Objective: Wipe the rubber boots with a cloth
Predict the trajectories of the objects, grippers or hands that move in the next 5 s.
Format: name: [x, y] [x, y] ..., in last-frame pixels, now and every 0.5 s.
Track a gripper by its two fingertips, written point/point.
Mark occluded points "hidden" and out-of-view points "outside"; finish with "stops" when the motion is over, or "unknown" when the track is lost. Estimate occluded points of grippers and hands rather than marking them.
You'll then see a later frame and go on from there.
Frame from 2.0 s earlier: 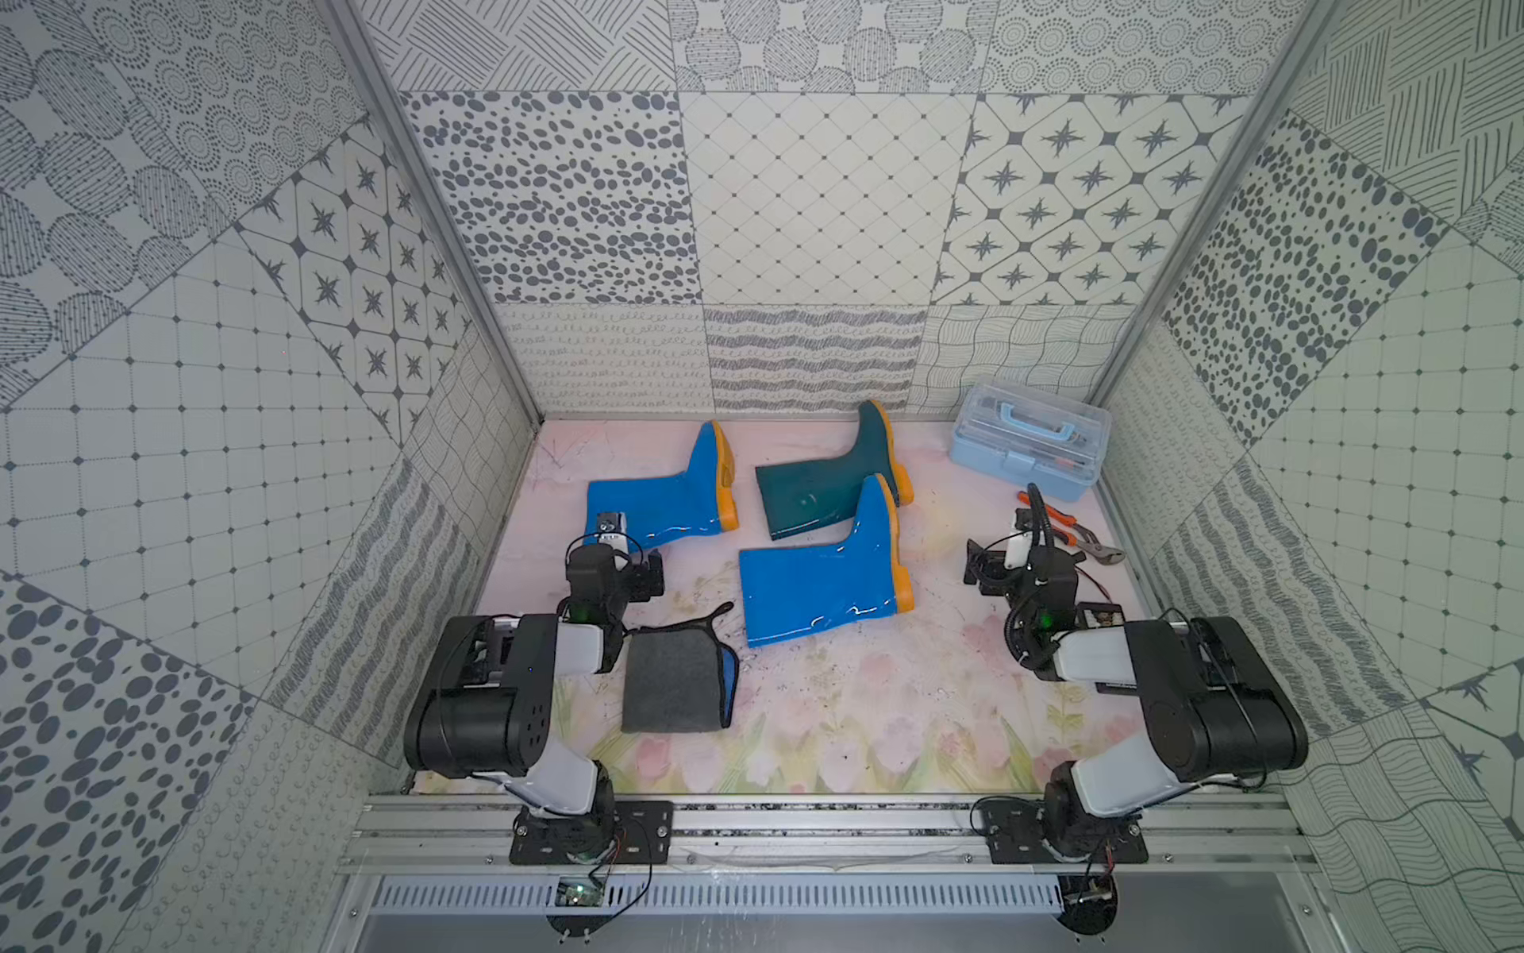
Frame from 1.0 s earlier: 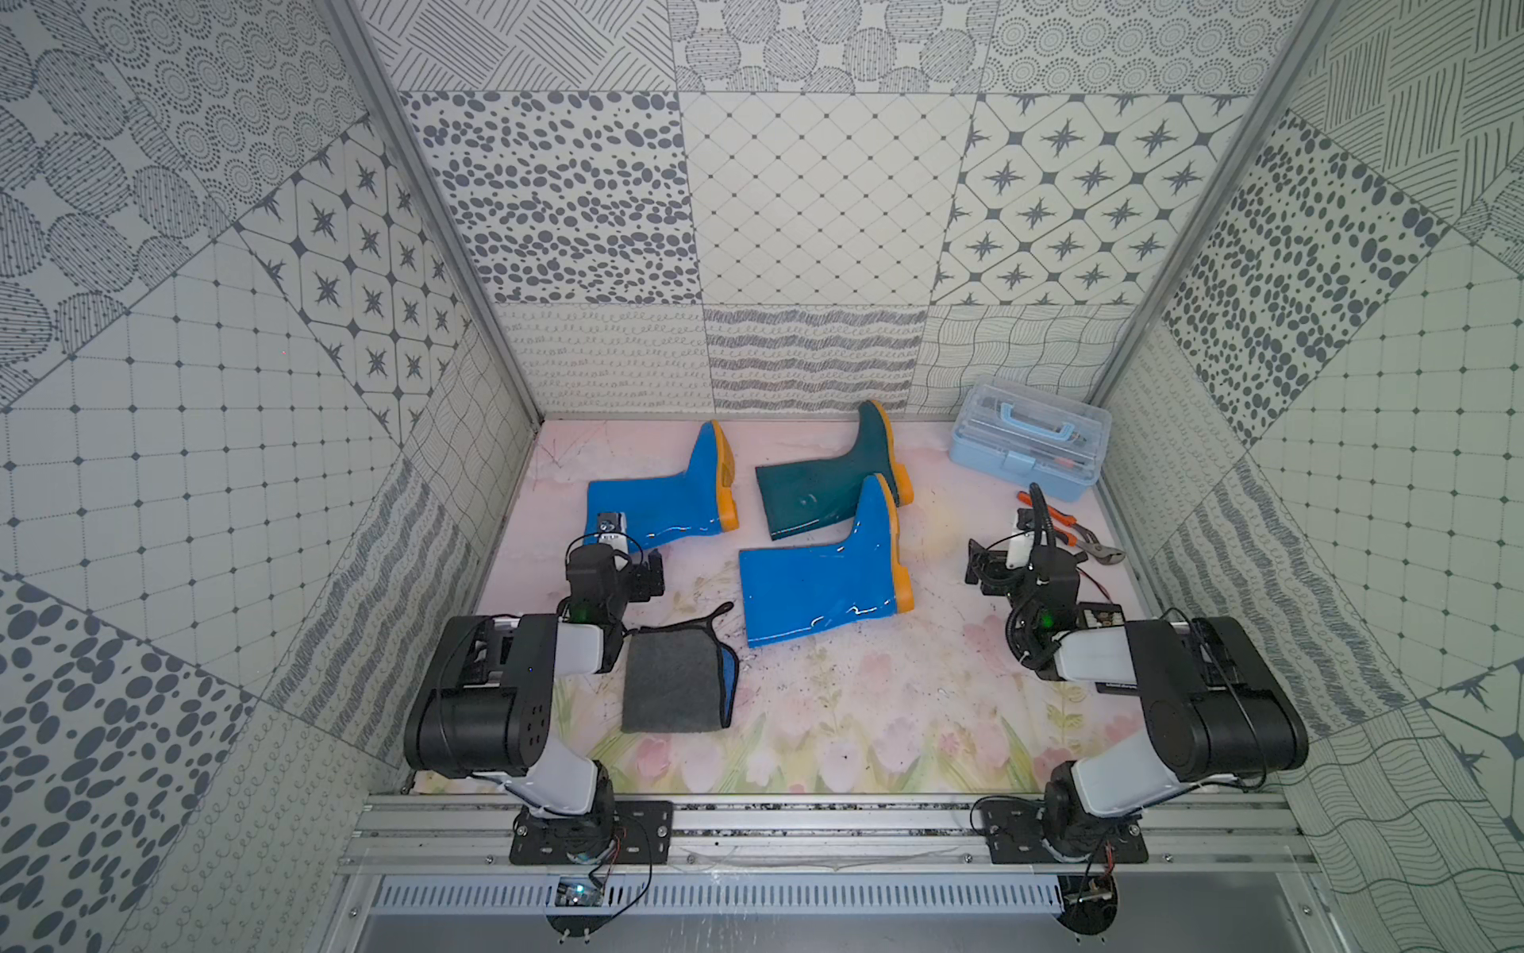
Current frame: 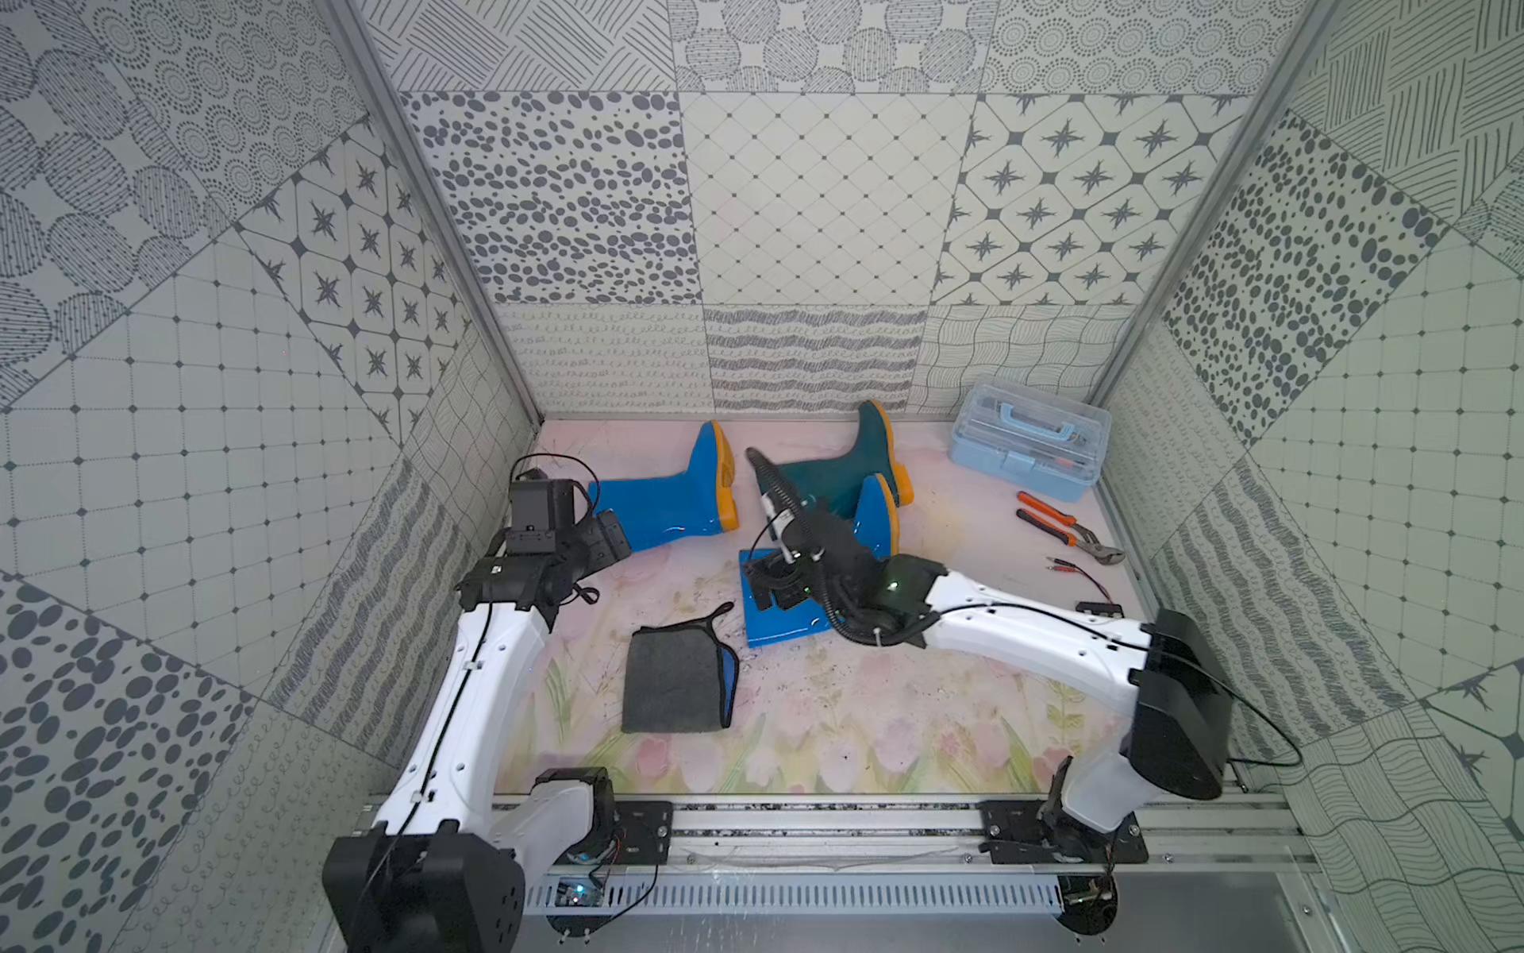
grey cloth: [679, 677] [679, 677] [687, 677] [736, 660] [819, 565] [847, 582] [825, 602] [781, 608] [755, 609] [761, 608] [735, 608]
blue rubber boot: [829, 577] [829, 577] [829, 577] [829, 577] [829, 577] [829, 577] [829, 577] [807, 593] [789, 606] stops
robot's left gripper: [552, 561]/[611, 532] [521, 636]/[578, 591] [529, 642]/[583, 597] [582, 617]/[628, 584] [690, 613]/[711, 600] [741, 614]/[760, 602] [755, 605]/[756, 605] [718, 616]/[719, 615] [701, 633]/[702, 632] stops
robot's right gripper: [740, 571]/[795, 542] [655, 703]/[702, 655] [659, 704]/[696, 668] [736, 658]/[739, 654] [842, 544]/[846, 542] [856, 590]/[860, 589] [827, 612]/[832, 611] [775, 620]/[779, 619] [743, 620]/[747, 618] [771, 611]/[778, 607] [731, 617]/[735, 614]

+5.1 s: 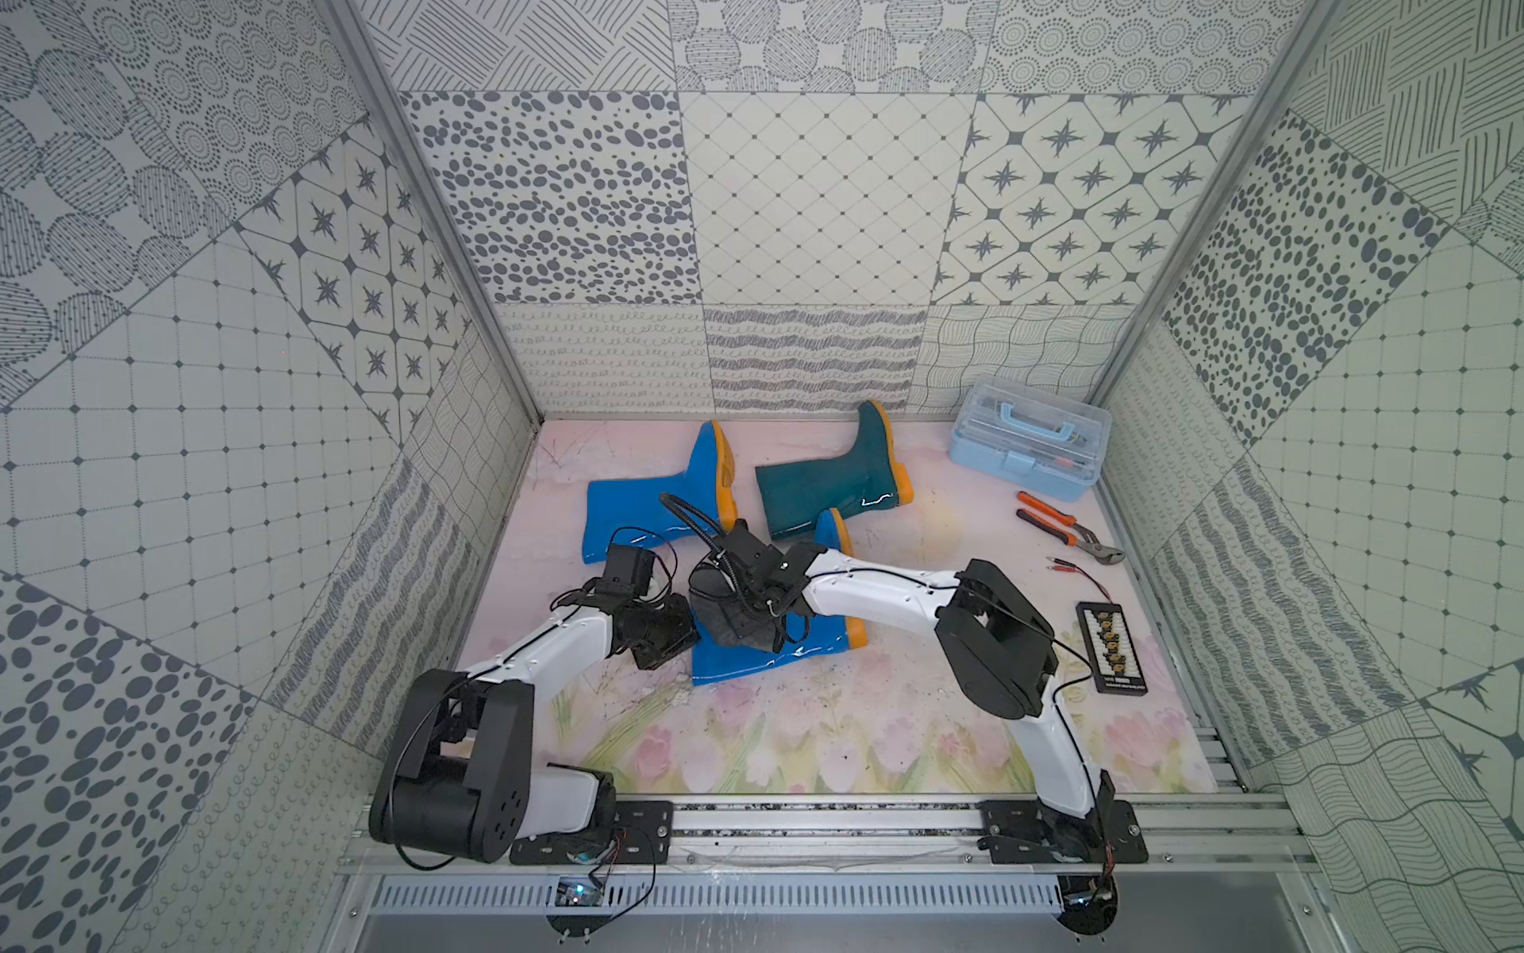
grey cloth: [731, 608] [767, 598] [765, 599] [774, 600] [784, 605] [792, 589] [811, 556] [818, 553] [826, 605] [837, 590] [845, 581]
robot's left gripper: [697, 638]/[697, 638] [696, 638]/[697, 638] [693, 639]/[693, 639] [690, 646]/[691, 646] [690, 651]/[690, 650] [695, 650]/[696, 649] [696, 655]/[697, 655] [696, 659]/[697, 658] [696, 660]/[697, 659] [713, 656]/[714, 656] [747, 644]/[748, 644]
robot's right gripper: [743, 611]/[747, 609] [763, 605]/[767, 602] [792, 604]/[796, 602] [708, 646]/[712, 643] [803, 611]/[808, 609] [791, 554]/[795, 552] [798, 624]/[802, 621] [815, 544]/[820, 542] [825, 600]/[830, 598] [836, 596]/[841, 594] [865, 583]/[870, 581]

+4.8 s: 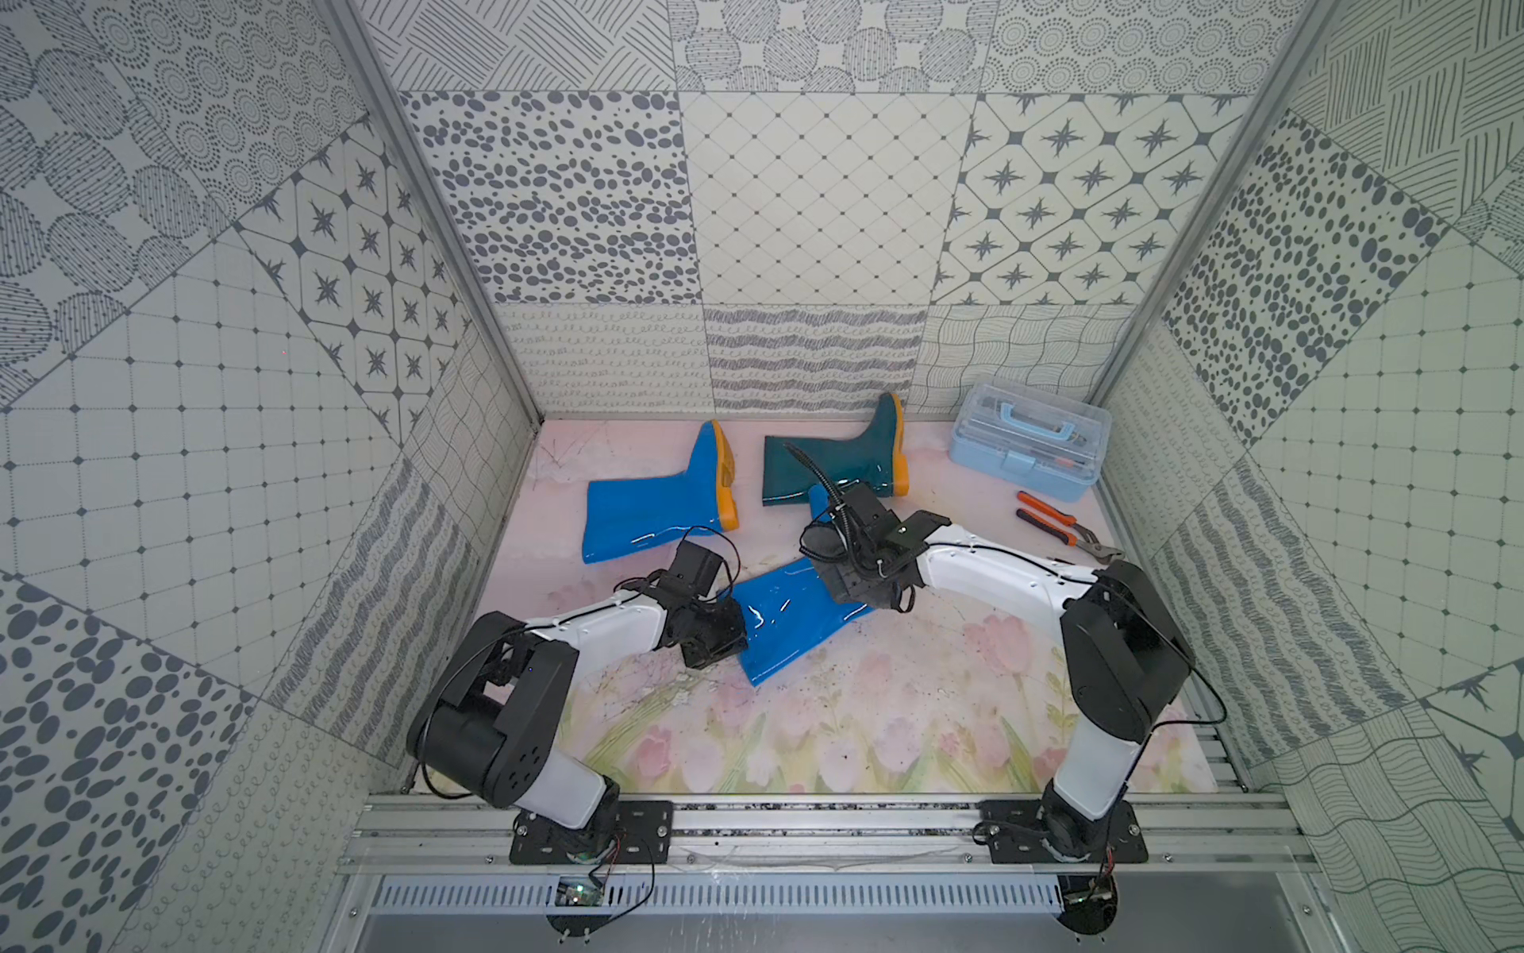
grey cloth: [848, 567] [842, 601] [814, 640] [793, 663] [791, 677] [842, 627] [840, 606] [784, 616] [798, 578] [773, 593] [782, 530]
robot's right gripper: [857, 568]/[862, 565] [868, 596]/[873, 595] [806, 640]/[811, 638] [871, 610]/[876, 609] [787, 673]/[792, 671] [848, 627]/[853, 627] [788, 641]/[792, 640] [792, 621]/[797, 620] [831, 557]/[836, 556] [756, 600]/[761, 599] [778, 524]/[782, 522]

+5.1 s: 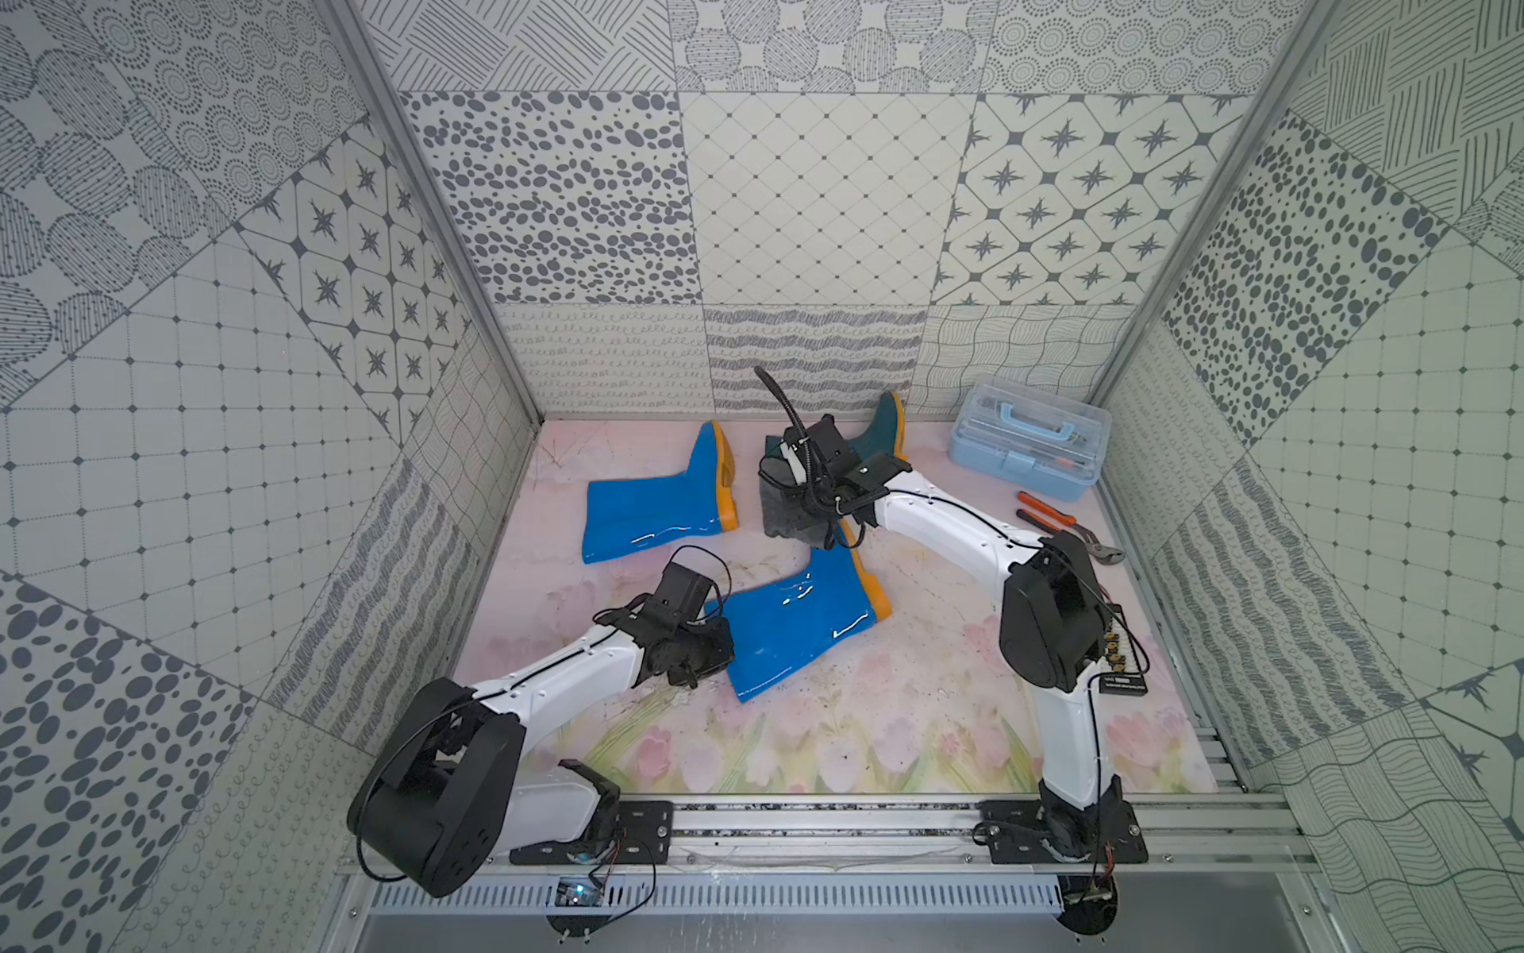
grey cloth: [793, 500] [848, 577] [851, 578] [829, 545] [837, 604] [838, 612] [840, 593] [869, 528] [900, 537] [928, 551] [961, 566]
blue rubber boot: [800, 612] [800, 612] [800, 612] [800, 616] [800, 625] [800, 627] [793, 606] [716, 566] [660, 594] [677, 627] [740, 628]
robot's left gripper: [729, 657]/[730, 657] [729, 656]/[730, 655] [729, 656]/[730, 656] [726, 655]/[727, 655] [713, 657]/[722, 652] [728, 661]/[742, 649] [741, 619]/[742, 618] [689, 545]/[691, 544] [630, 586]/[633, 585] [727, 616]/[729, 616] [821, 612]/[823, 612]
robot's right gripper: [793, 508]/[797, 506] [850, 583]/[855, 581] [849, 576]/[854, 574] [842, 561]/[847, 560] [840, 620]/[845, 619] [839, 622]/[843, 621] [840, 612]/[845, 611] [884, 515]/[889, 514] [899, 537]/[904, 536] [941, 551]/[946, 552] [971, 568]/[976, 569]

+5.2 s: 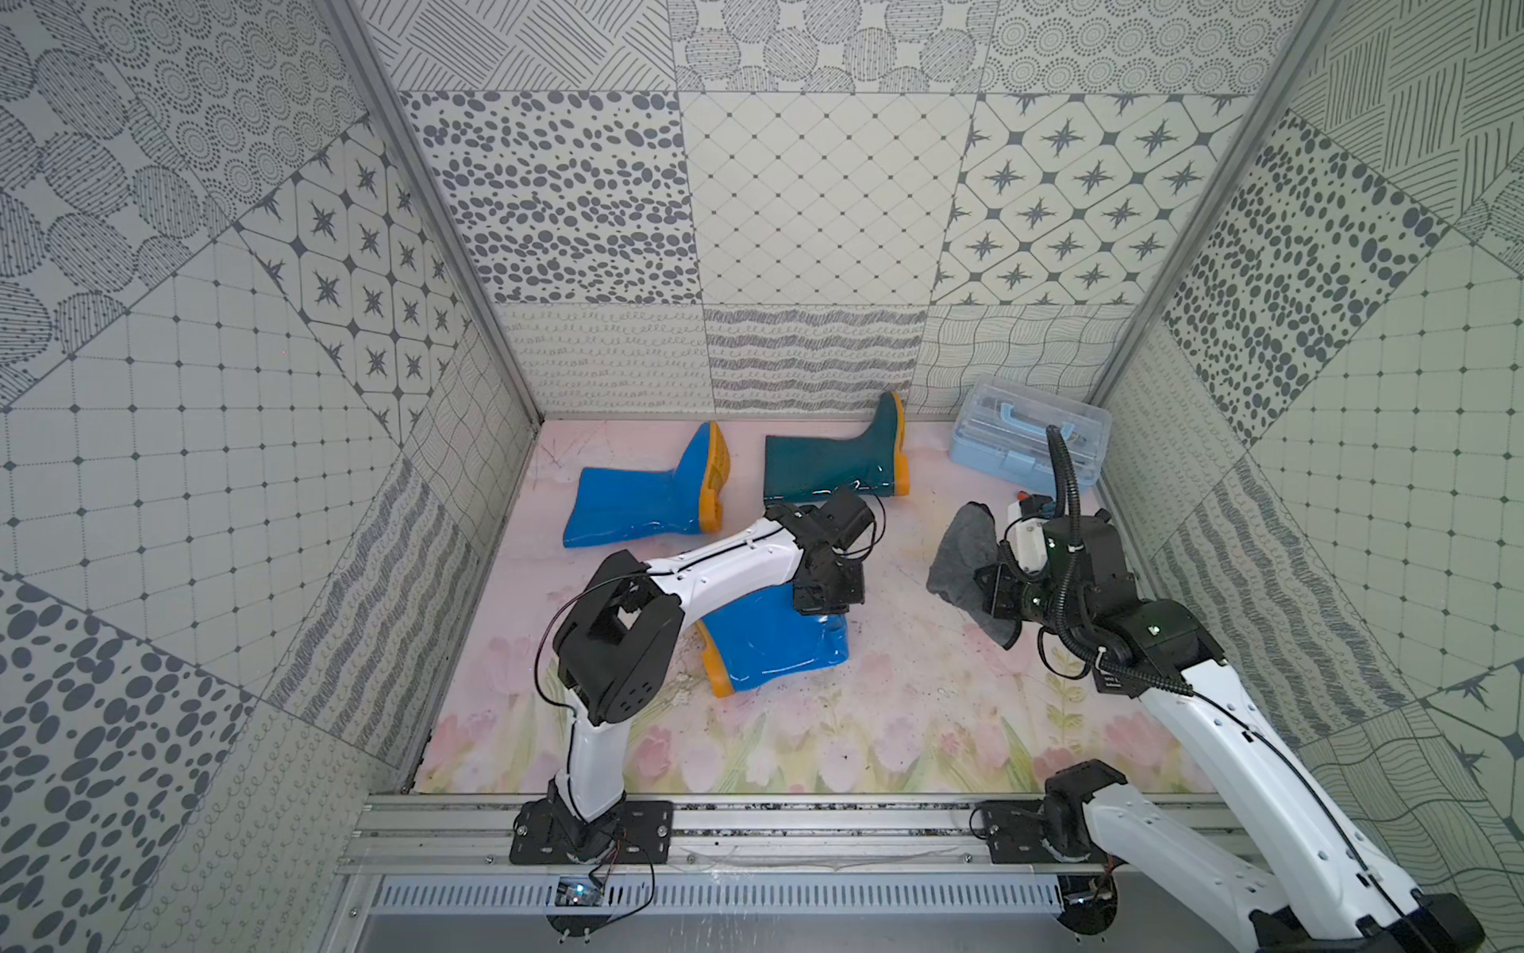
grey cloth: [974, 572] [981, 581] [957, 592] [903, 593] [847, 585] [843, 598] [811, 625] [837, 605] [821, 586] [802, 580] [789, 580]
blue rubber boot: [764, 629] [795, 631] [813, 633] stops
robot's left gripper: [848, 609]/[849, 609] [880, 620]/[882, 620] [873, 616]/[899, 616] [760, 603]/[796, 600] [715, 659]/[745, 652] [735, 652]/[760, 646] [751, 656]/[760, 654] stops
robot's right gripper: [978, 575]/[983, 575] [985, 586]/[991, 586] [965, 592]/[970, 593] [894, 597]/[899, 597] [841, 591]/[846, 590] [847, 601]/[851, 600] [798, 632]/[802, 631] [835, 608]/[839, 608] [794, 595]/[798, 595] [797, 578]/[802, 578] [846, 580]/[850, 581]

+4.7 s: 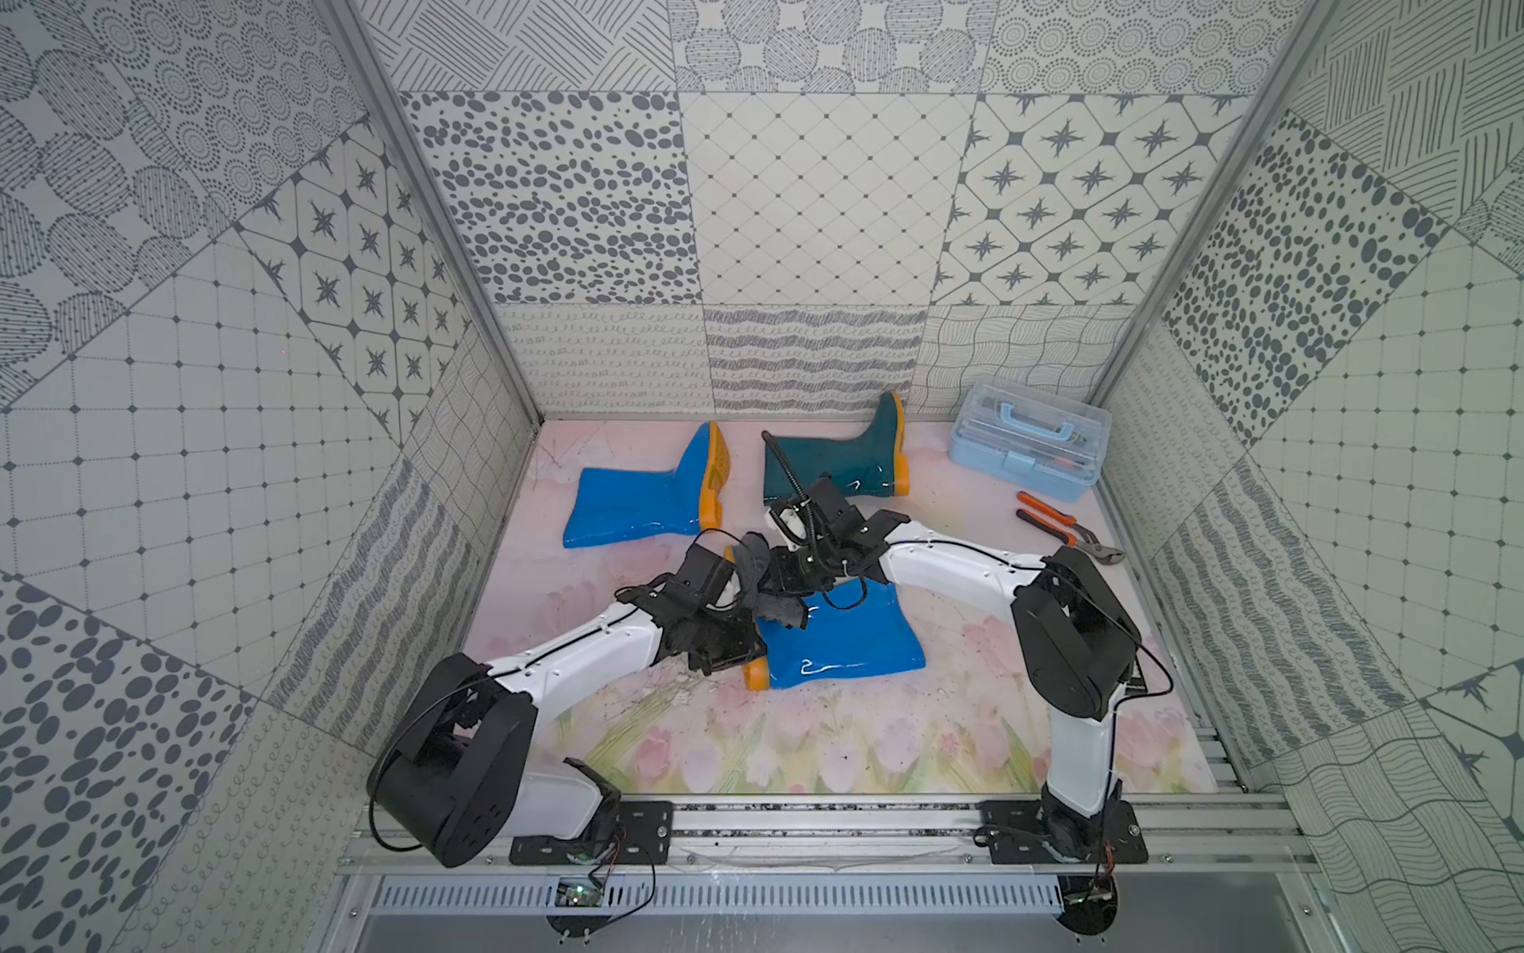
grey cloth: [769, 581] [802, 580] [827, 576] [842, 570] [829, 605] [912, 612] [836, 665] [823, 658] [829, 650] [912, 639] [843, 691]
robot's right gripper: [761, 587]/[765, 587] [889, 562]/[893, 564] [802, 568]/[806, 569] [886, 550]/[891, 551] [826, 611]/[830, 610] [912, 615]/[916, 616] [830, 670]/[834, 670] [911, 635]/[916, 636] [798, 661]/[801, 660] [916, 642]/[920, 642] [819, 696]/[822, 693]

